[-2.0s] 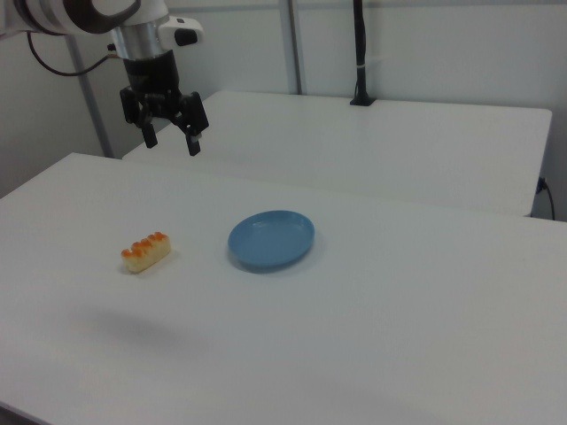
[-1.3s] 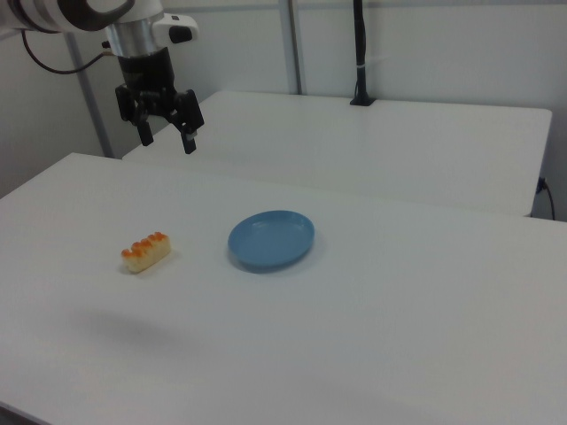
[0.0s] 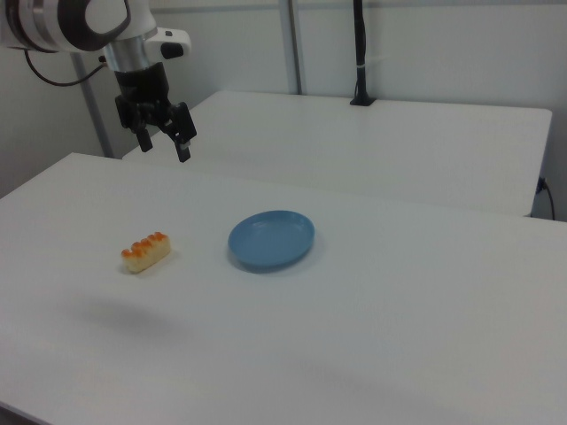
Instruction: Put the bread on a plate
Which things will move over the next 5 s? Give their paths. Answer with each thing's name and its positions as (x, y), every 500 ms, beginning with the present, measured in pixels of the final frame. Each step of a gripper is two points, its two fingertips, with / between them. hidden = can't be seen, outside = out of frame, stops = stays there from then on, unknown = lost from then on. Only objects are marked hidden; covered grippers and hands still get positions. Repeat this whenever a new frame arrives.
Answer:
bread with orange top: (146, 252) (146, 252) (146, 252) (146, 252) (146, 252) (146, 252) (146, 252) (147, 252) (147, 252) (149, 247) (155, 239)
gripper: (186, 160)/(151, 151) (192, 156)/(156, 148) (195, 154)/(159, 147) (162, 171)/(130, 162) (151, 199)/(123, 190) (151, 228)/(124, 220) (152, 243)/(127, 236) (158, 255)/(135, 248) (155, 262)/(136, 256) (153, 259)/(146, 256) (161, 248)/(154, 245)

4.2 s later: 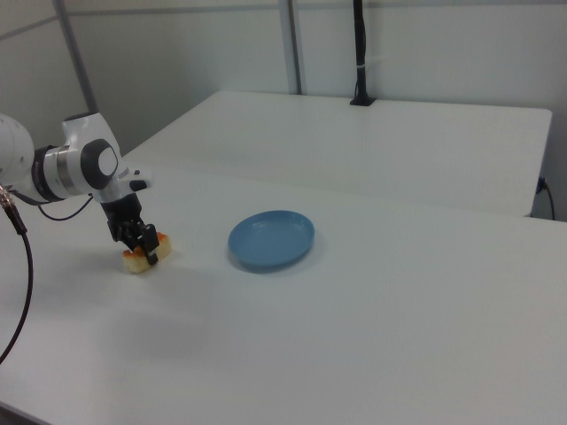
bread with orange top: (147, 252) (151, 245) (162, 234) (183, 219) (202, 205) (208, 205) (214, 205) (233, 220) (256, 236) (263, 234) (266, 236)
gripper: (154, 263)/(140, 258) (154, 254)/(147, 252) (172, 238)/(165, 235) (202, 219)/(195, 216) (209, 216)/(202, 213) (210, 216)/(203, 213) (213, 215)/(206, 212) (241, 226)/(234, 222) (264, 249)/(258, 245) (269, 244)/(263, 240) (279, 243)/(263, 229)

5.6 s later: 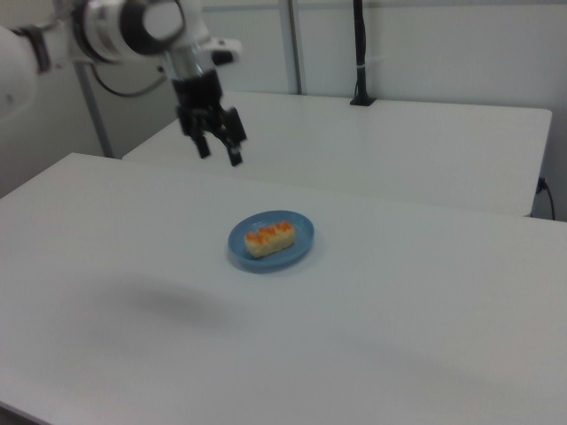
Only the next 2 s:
gripper: (237, 164)/(207, 157) (176, 140)/(136, 138) (188, 153)/(148, 149) (189, 146)/(150, 139) (187, 148)/(149, 141)

